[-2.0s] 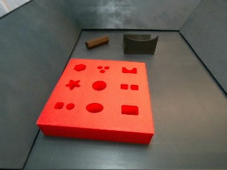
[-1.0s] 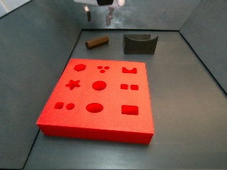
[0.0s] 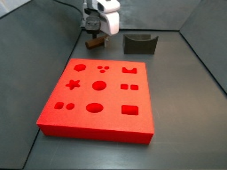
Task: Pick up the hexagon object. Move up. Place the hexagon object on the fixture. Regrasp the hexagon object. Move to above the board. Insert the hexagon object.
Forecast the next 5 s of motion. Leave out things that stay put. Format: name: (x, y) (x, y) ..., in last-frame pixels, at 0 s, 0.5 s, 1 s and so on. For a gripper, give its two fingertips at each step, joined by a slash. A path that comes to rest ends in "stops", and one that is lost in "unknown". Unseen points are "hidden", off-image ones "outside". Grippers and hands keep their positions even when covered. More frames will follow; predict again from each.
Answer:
brown hexagonal peg: (97, 42) (95, 42) (95, 41) (95, 38) (95, 31) (94, 20) (92, 6) (89, 1) hidden hidden (133, 0)
gripper: (107, 46)/(96, 39) (104, 44)/(99, 41) (104, 44)/(99, 41) (104, 44)/(99, 41) (104, 34)/(98, 31) (104, 23)/(98, 21) (103, 7)/(97, 5) outside outside outside outside

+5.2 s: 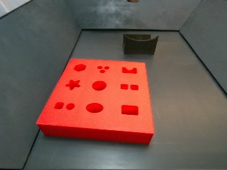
brown hexagonal peg: (133, 0) (138, 1) (140, 10) (141, 25) (141, 35) (142, 38) stops
gripper: (137, 1)/(126, 1) (143, 2)/(133, 2) (145, 14)/(135, 14) (144, 33)/(135, 33) (144, 43)/(135, 43) (151, 38)/(131, 38) (154, 23)/(133, 23) (158, 12)/(135, 10) (163, 2)/(136, 0) (162, 2)/outside (161, 1)/outside

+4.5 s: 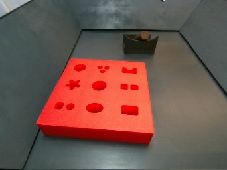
brown hexagonal peg: (142, 38) (142, 38) (142, 38) (142, 38) (142, 38) (142, 38) (142, 37) (143, 36) (143, 33) (143, 30) hidden
gripper: (162, 2)/outside (161, 1)/outside outside outside outside (154, 9)/(130, 8) (151, 25)/(129, 25) (149, 36)/(129, 37) (150, 38)/(130, 38) (148, 31)/(138, 32) (152, 13)/(141, 14)

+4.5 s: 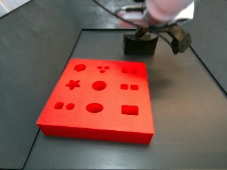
brown hexagonal peg: (143, 30) hidden hidden hidden hidden hidden hidden hidden (92, 6) (86, 20) (78, 37)
gripper: (148, 31)/(138, 32) (152, 13)/(141, 14) outside outside outside outside outside outside outside (89, 18)/(73, 16) (85, 42)/(71, 39)

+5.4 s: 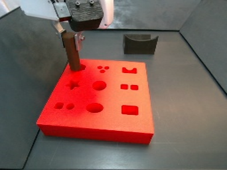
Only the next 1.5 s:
brown hexagonal peg: (72, 51) (73, 51) (77, 51) (80, 61)
gripper: (80, 49)/(67, 47) (81, 50)/(69, 47) (84, 50)/(73, 47) (88, 60)/(78, 55)

